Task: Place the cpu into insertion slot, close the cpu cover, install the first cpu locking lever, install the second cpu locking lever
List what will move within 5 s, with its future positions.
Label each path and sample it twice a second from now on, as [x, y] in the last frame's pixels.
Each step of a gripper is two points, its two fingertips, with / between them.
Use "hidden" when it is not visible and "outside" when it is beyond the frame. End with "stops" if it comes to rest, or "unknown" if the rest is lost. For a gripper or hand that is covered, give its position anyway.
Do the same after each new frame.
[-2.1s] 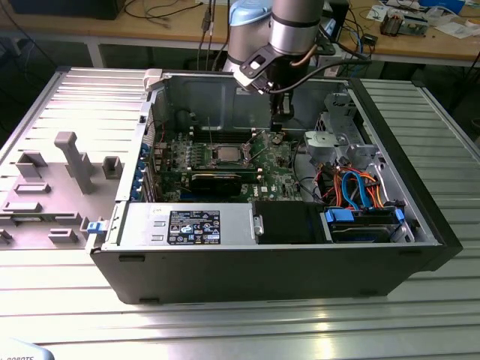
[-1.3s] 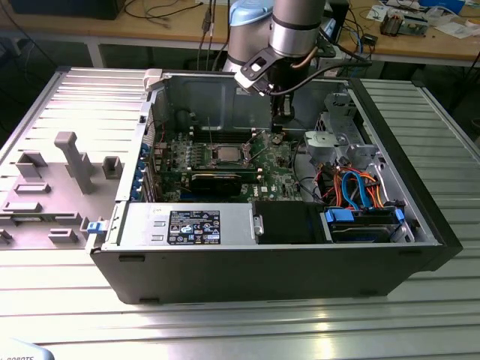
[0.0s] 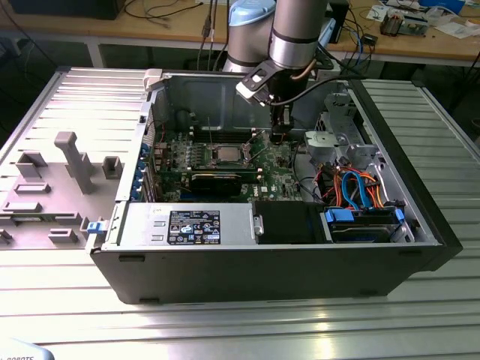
gripper: [275, 141]/[275, 140] [273, 141]/[272, 140] [271, 141]/[271, 140] [271, 141]/[271, 140] [271, 141]/[271, 140] [270, 141]/[270, 140] [269, 140]/[269, 140] [268, 140]/[268, 140] [262, 140]/[262, 140] [257, 140]/[257, 140] [256, 140]/[256, 140]

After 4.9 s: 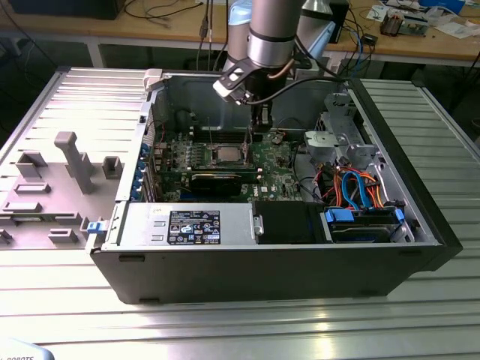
metal CPU socket cover: [247, 142] [246, 142] [240, 145] [229, 151] stops
gripper: [256, 140]/[256, 140] [254, 140]/[254, 140] [254, 140]/[254, 140] [253, 140]/[253, 140] [250, 141]/[250, 141] [245, 142]/[245, 142] [238, 143]/[238, 143] [233, 145]/[233, 145] [226, 148]/[226, 148] [220, 150]/[220, 150] [218, 151]/[218, 151]

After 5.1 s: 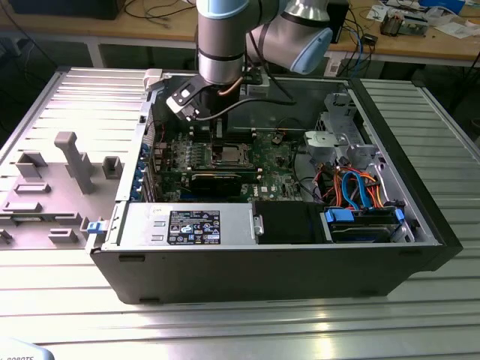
gripper: [217, 151]/[217, 151] [217, 153]/[217, 152] [216, 153]/[216, 153] [216, 153]/[216, 153] [216, 152]/[216, 152] [216, 154]/[216, 154] [216, 154]/[216, 154] [216, 149]/[216, 149] [220, 149]/[220, 149] [227, 149]/[227, 149] [228, 149]/[228, 149]

